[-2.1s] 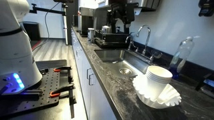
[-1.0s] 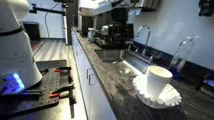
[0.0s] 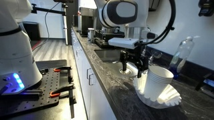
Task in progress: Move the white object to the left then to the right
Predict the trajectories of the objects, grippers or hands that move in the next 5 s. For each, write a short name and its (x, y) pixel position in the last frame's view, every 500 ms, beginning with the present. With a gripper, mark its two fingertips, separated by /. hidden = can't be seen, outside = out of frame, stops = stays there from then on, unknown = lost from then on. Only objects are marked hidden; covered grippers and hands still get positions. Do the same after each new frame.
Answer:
white fluted coffee filter: (157, 92) (157, 92) (158, 92) (157, 92) (154, 90) (151, 88) (146, 86) (142, 85) (141, 85) (139, 84) (135, 83)
stack of white paper cups: (158, 83) (158, 83) (159, 83) (158, 82) (156, 81) (152, 80) (147, 79) (143, 78) (142, 77) (140, 76) (136, 75)
gripper: (139, 77)/(125, 71) (145, 83)/(130, 77) (143, 83)/(133, 78) (138, 79)/(137, 79) (138, 77)/(137, 77) (135, 74)/(135, 74) (129, 76)/(129, 75) (126, 74)/(126, 74) (126, 75)/(125, 75) (120, 76)/(120, 76) (116, 74)/(116, 74)

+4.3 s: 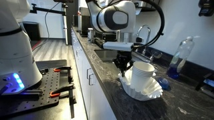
white fluted coffee filter: (140, 85) (137, 84) (133, 82) (133, 84) (142, 94) (153, 100) (162, 105) (167, 109) (170, 112) (172, 114) (175, 117)
stack of white paper cups: (141, 77) (138, 75) (134, 74) (134, 75) (142, 83) (152, 87) (160, 90) (169, 97) (173, 100) (175, 103) (180, 107)
gripper: (123, 76)/(123, 76) (118, 75)/(118, 75) (115, 73)/(115, 73) (117, 74)/(117, 74) (122, 81)/(122, 81) (130, 87)/(130, 87) (136, 90)/(136, 90) (141, 91)/(141, 91) (145, 93)/(144, 93) (145, 94)/(144, 94) (146, 97)/(146, 97)

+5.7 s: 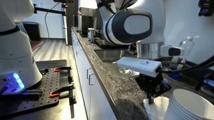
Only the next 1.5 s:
gripper: (151, 102)/(151, 102) (155, 105)/(147, 100) (161, 103)/(142, 94) (161, 94)/(140, 86)

